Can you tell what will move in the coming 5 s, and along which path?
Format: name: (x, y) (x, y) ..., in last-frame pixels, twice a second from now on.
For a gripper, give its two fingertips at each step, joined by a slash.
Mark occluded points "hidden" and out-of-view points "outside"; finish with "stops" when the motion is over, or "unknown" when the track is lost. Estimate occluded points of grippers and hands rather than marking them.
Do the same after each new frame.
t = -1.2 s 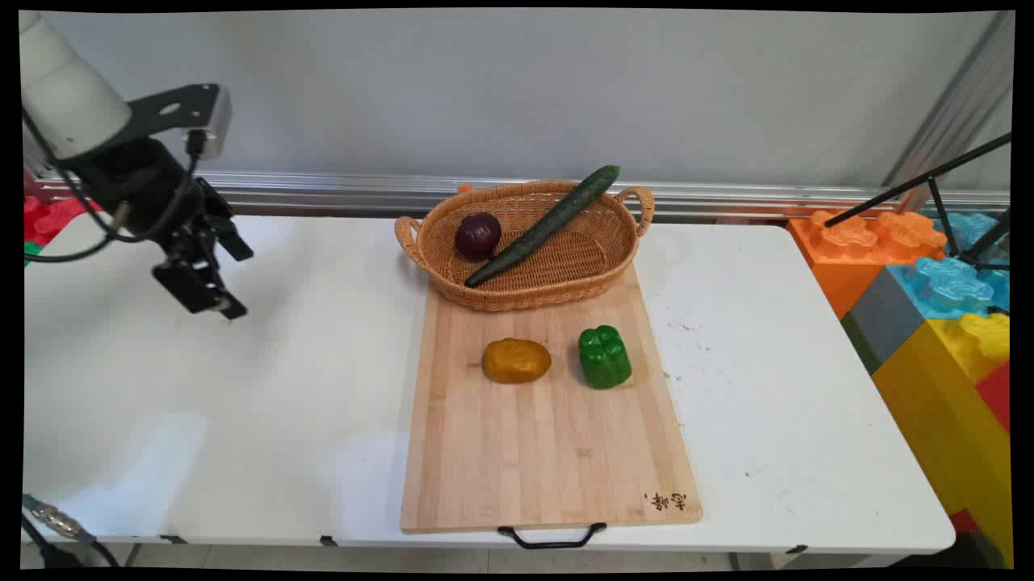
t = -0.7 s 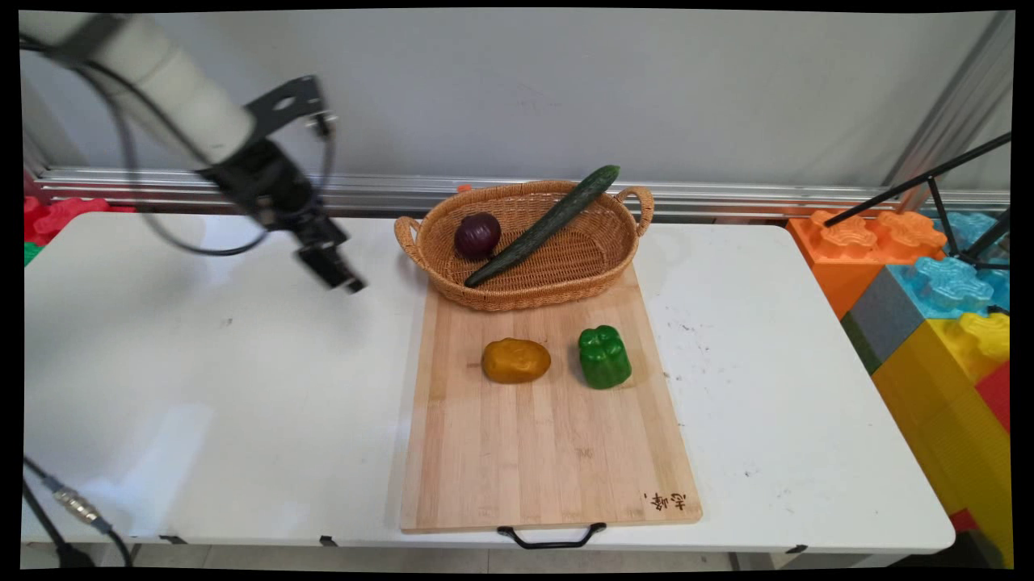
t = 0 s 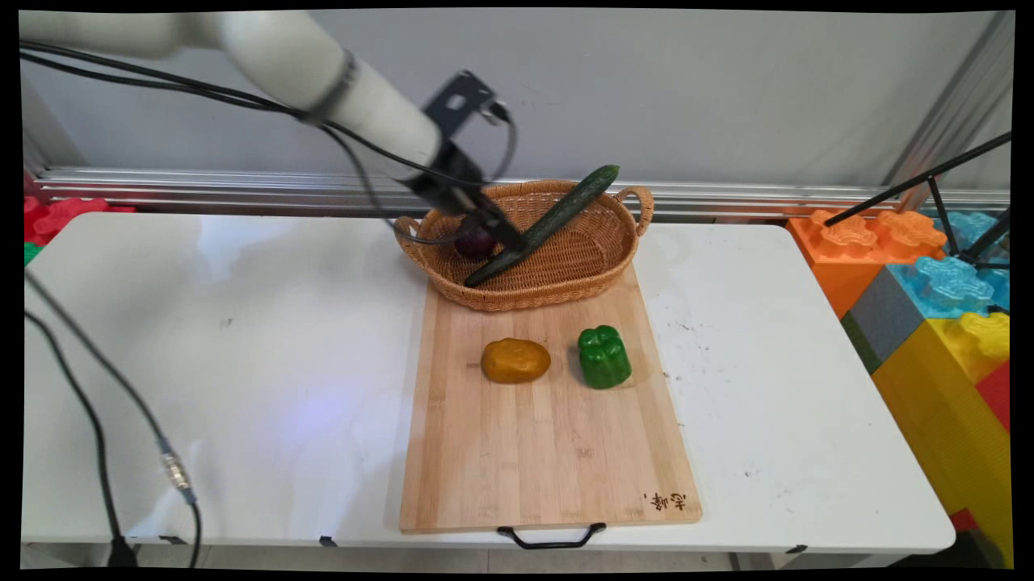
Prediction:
green cucumber: (546, 224) (546, 224) (546, 224) (546, 224) (546, 224) (546, 224) (552, 216) (565, 199) (582, 215) (587, 273) (567, 343)
robot gripper: (525, 249)/(493, 218) (602, 218)/(567, 191) (601, 216)/(569, 189) (595, 215)/(565, 190) (589, 218)/(561, 193) (585, 223)/(561, 198) (589, 213)/(571, 191) (607, 195)/(591, 173) (621, 221)/(609, 196) (621, 293)/(615, 264) (605, 371)/(602, 336)

